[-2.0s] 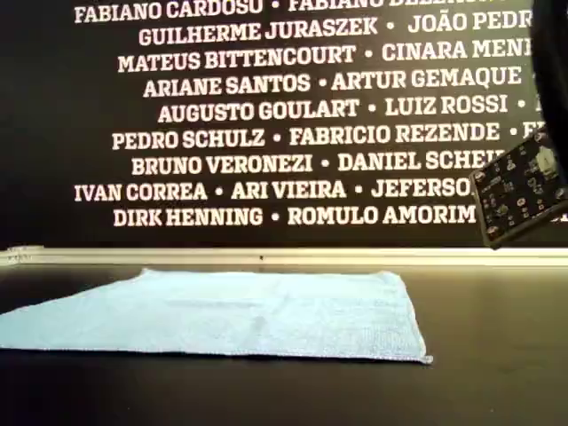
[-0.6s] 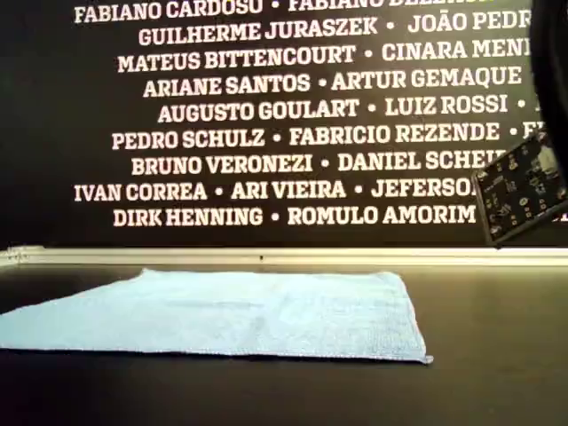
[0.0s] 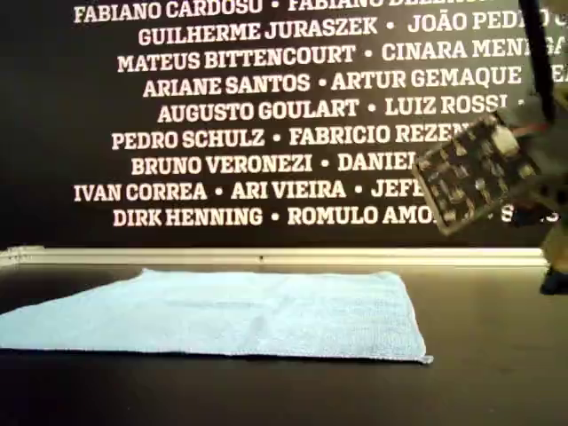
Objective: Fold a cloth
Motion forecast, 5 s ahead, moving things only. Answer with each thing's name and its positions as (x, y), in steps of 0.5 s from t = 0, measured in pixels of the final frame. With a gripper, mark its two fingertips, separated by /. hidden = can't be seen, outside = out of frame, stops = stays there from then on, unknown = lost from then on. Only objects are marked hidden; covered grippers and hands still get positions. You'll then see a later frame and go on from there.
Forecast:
light blue cloth: (233, 316) (233, 316) (233, 316) (233, 316) (231, 315) (229, 314) (227, 314) (226, 314) (225, 310) (225, 299) (227, 286)
right gripper: (548, 291)/(518, 224) (436, 314)/(416, 263) (435, 337)/(415, 283) (433, 371)/(409, 315) (423, 361)/(401, 308) (412, 351)/(393, 301) (407, 349)/(392, 310) (403, 349)/(393, 323) (396, 330)/(390, 312) (386, 280)/(381, 266) (375, 236)/(371, 226)

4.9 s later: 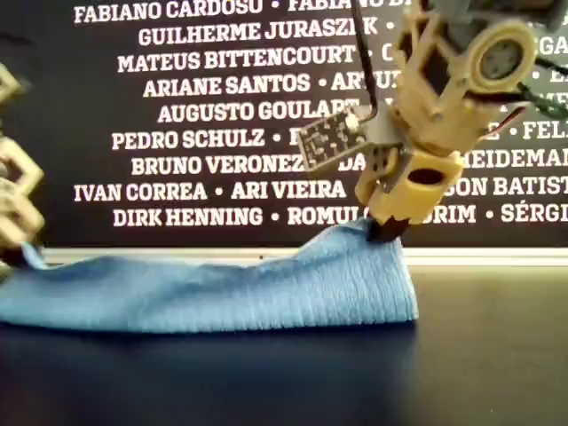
light blue cloth: (225, 290) (233, 275) (241, 272) (249, 272) (249, 278) (240, 288) stops
left gripper: (26, 265)/(38, 255) (82, 247)/(88, 238) (112, 250)/(118, 243) (122, 252)/(129, 242) (123, 253)/(133, 231) (114, 245)/(127, 217) outside outside outside outside outside
right gripper: (378, 240)/(374, 229) (367, 226)/(364, 218) (369, 225)/(365, 217) (386, 229)/(379, 220) (394, 229)/(379, 216) (405, 217)/(388, 198) outside outside outside (524, 181)/(501, 155) (474, 228)/(455, 198)

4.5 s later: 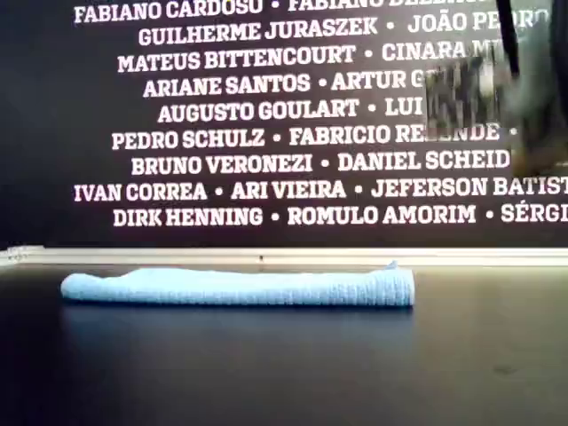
left gripper: outside outside (31, 297)/(59, 264) (45, 300)/(70, 263) (67, 304)/(90, 263) (75, 306)/(95, 260) (82, 304)/(101, 259) (87, 302)/(103, 265) (87, 303)/(92, 291) (81, 301)/(86, 291) (51, 297)/(57, 287)
right gripper: (524, 181)/(501, 155) (474, 228)/(455, 198) (425, 276)/(409, 241) (401, 295)/(387, 258) (393, 296)/(381, 258) (403, 310)/(385, 265) (400, 309)/(383, 265) (397, 308)/(382, 271) (391, 311)/(386, 294) (393, 305)/(387, 291) (401, 285)/(395, 275)

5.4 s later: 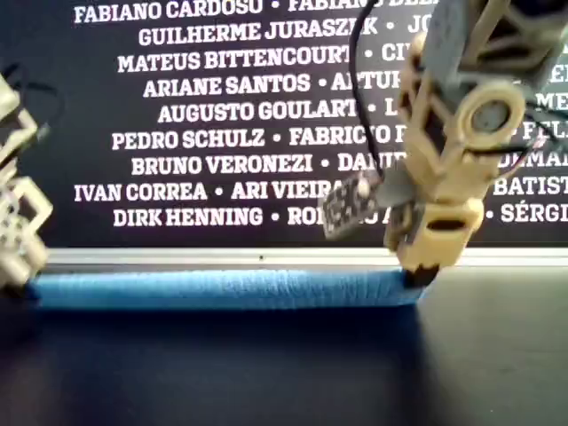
light blue cloth: (229, 289) (232, 293) (227, 299) (222, 306) (223, 318) (226, 325) stops
left gripper: (31, 301)/(37, 290) (7, 316)/(12, 306) outside outside outside outside outside outside outside outside outside
right gripper: (414, 287)/(408, 276) (434, 273)/(428, 262) (437, 274)/(430, 262) (435, 279)/(426, 263) (444, 278)/(426, 249) (474, 248)/(451, 215) (496, 175)/(472, 145) (513, 167)/(487, 135) (507, 179)/(482, 146) (455, 308)/(430, 248) (455, 335)/(428, 277)

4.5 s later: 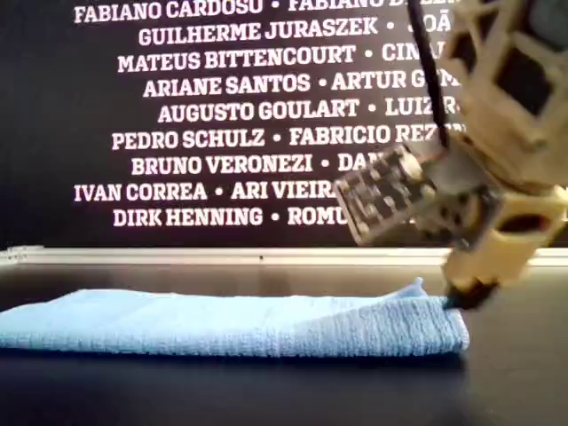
light blue cloth: (226, 325) (229, 327) (233, 329) (233, 328) (233, 328) (232, 328) (230, 325) (227, 324) (225, 323) (203, 313) (168, 299)
right gripper: (455, 308)/(430, 248) (455, 335)/(428, 277) (455, 363)/(425, 305) (460, 319)/(428, 256) (461, 339)/(428, 278) (463, 380)/(430, 319) (439, 363)/(413, 305) (424, 342)/(410, 311) (414, 319)/(408, 305) (335, 279)/(329, 267) (211, 228)/(206, 217)

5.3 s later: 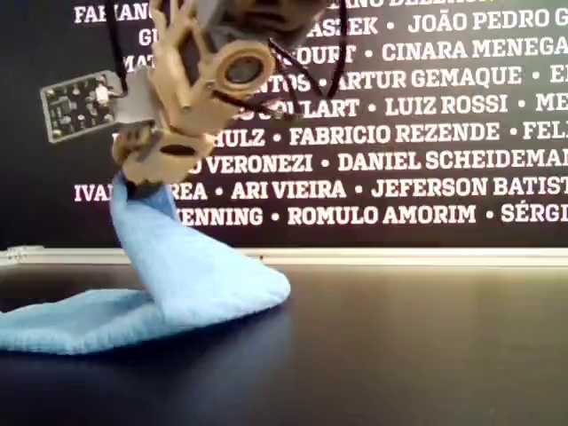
light blue cloth: (146, 290) (121, 302) (110, 309) (108, 312) stops
right gripper: (137, 197)/(131, 186) (71, 246)/(65, 235) (33, 253)/(28, 240) (15, 234)/(11, 215) (49, 236)/(31, 211) (312, 48)/(291, 18) outside outside outside outside outside

